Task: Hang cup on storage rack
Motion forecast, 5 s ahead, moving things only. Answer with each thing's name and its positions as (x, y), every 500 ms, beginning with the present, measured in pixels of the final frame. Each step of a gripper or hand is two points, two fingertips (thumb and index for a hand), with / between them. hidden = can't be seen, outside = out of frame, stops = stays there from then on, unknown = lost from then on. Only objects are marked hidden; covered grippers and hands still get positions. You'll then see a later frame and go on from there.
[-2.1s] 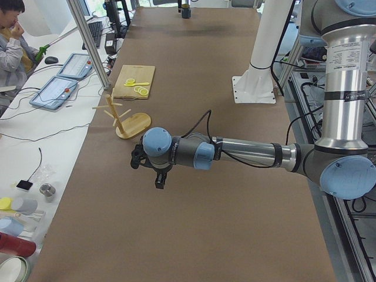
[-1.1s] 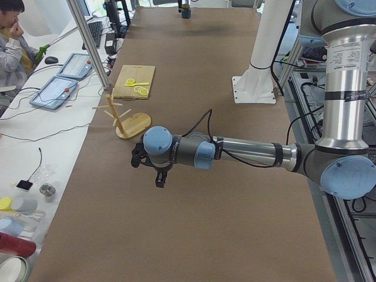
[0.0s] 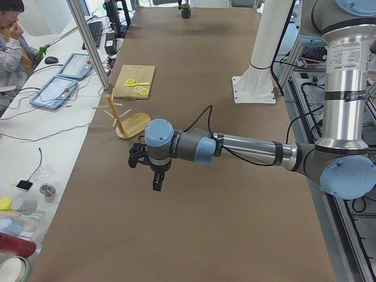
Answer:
person's hand: (13, 25)/(15, 23) (20, 27)/(22, 25) (27, 29)/(30, 28) (25, 27)/(29, 26) (15, 20)/(18, 18) (11, 17)/(12, 14) (11, 19)/(13, 16) (12, 21)/(14, 18) (18, 26)/(20, 23) (22, 29)/(25, 28) (23, 44)/(26, 44)
robot's left gripper: (159, 187)/(163, 167) (159, 189)/(163, 169) (161, 185)/(166, 165) (164, 182)/(168, 162) stops
robot's right gripper: (180, 9)/(180, 4) (181, 9)/(181, 4) (185, 8)/(186, 4) (186, 8)/(187, 3) (186, 6)/(187, 1) (188, 4)/outside (188, 4)/outside (187, 4)/outside (187, 5)/(188, 0) stops

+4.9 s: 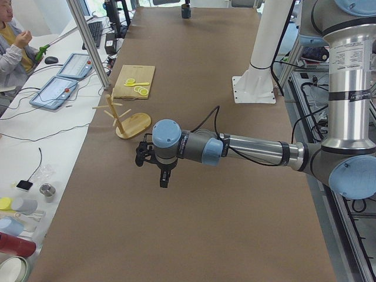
dark teal mug with yellow interior: (186, 11) (186, 11) (185, 11) (184, 10) (183, 10) (179, 12) (175, 15) (175, 23) (176, 31) (177, 39) (181, 51)
person's hand: (26, 32)/(29, 31) (13, 83)/(16, 86) (12, 89)/(15, 93) (13, 90)/(15, 94) (14, 90)/(16, 94) (14, 90)/(15, 95) stops
robot's right gripper: (188, 6)/(189, 2) (188, 7)/(189, 2) (188, 7)/(189, 3) (188, 7)/(188, 6) (184, 5)/(184, 5) (179, 6)/(179, 6) (174, 10)/(174, 10) (172, 16)/(172, 16) (173, 21)/(173, 21) (176, 33)/(176, 33) (181, 47)/(181, 46)

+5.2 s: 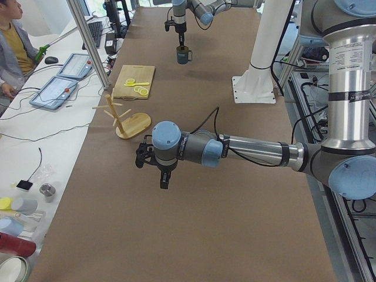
dark teal mug with yellow interior: (183, 55) (184, 63) (186, 71) (188, 79) (188, 81) stops
robot's left gripper: (165, 184)/(169, 164) (165, 183)/(169, 163) (165, 184)/(169, 164) (165, 184)/(169, 164) (165, 184)/(169, 164) (165, 184)/(169, 164) (165, 177)/(167, 157) (163, 150)/(167, 132) (168, 120)/(176, 105) (170, 95)/(180, 84) (182, 88)/(191, 80)
robot's right gripper: (183, 50)/(183, 50) (187, 62)/(187, 62) (187, 67)/(188, 67) (190, 74)/(191, 73) (193, 79)/(194, 78) (193, 80)/(195, 78) (181, 69)/(190, 65) (175, 44)/(183, 41) (173, 34)/(179, 30) (170, 29)/(175, 25) (168, 26)/(173, 21)

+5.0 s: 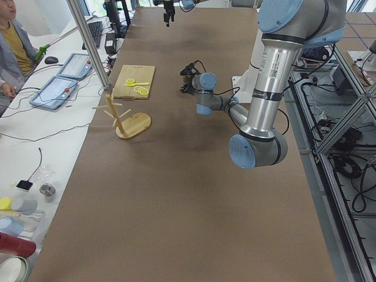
dark teal mug with yellow interior: (189, 83) (189, 83) (189, 83) (189, 83) (189, 81) (189, 75) (174, 76) (153, 81) (139, 83) (135, 81) (131, 79)
robot's left gripper: (182, 89)/(192, 80) (193, 92)/(202, 84) (192, 90)/(200, 83) (192, 89)/(199, 83) (194, 85)/(196, 83) (196, 80)/(198, 78) (185, 76)/(187, 73) (164, 82)/(165, 79) (149, 87)/(149, 84) (145, 83)/(144, 79) (139, 79)/(137, 76)

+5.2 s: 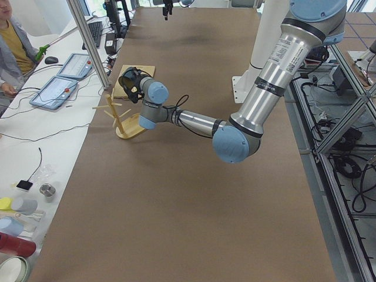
dark teal mug with yellow interior: (129, 78) (127, 77) (125, 76) (123, 75) (118, 76) (117, 75) (117, 74) (116, 78) (115, 81) (115, 84) (117, 85)
robot's left gripper: (137, 78)/(135, 75) (130, 80)/(128, 78) (128, 76)/(126, 74) (132, 76)/(129, 74) (126, 77)/(124, 75) (126, 77)/(124, 75) (126, 76)/(123, 74) (123, 78)/(121, 76) (123, 81)/(120, 80) (124, 87)/(122, 85) (127, 90)/(125, 88)

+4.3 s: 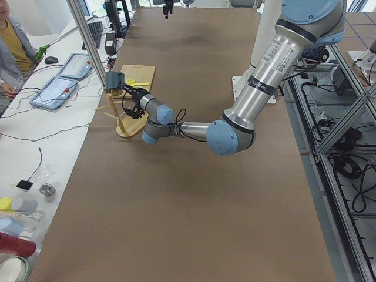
dark teal mug with yellow interior: (115, 83) (116, 85) (118, 87) (120, 89) (118, 90) (115, 91) (114, 92) (115, 92) stops
person's hand: (14, 90)/(16, 94) (14, 90)/(16, 94) (14, 90)/(16, 94) (14, 90)/(16, 94) (14, 90)/(16, 94) (14, 90)/(16, 94) (14, 90)/(16, 94) (14, 90)/(16, 94) (14, 90)/(15, 94) (17, 84)/(19, 88) (26, 68)/(29, 72)
robot's left gripper: (123, 84)/(121, 83) (127, 89)/(124, 88) (128, 91)/(126, 89) (128, 91)/(125, 90) (128, 92)/(125, 91) (129, 93)/(126, 92) (131, 95)/(125, 91) (130, 96)/(123, 90) (130, 105)/(122, 98) (133, 119)/(126, 105) (128, 129)/(125, 112)

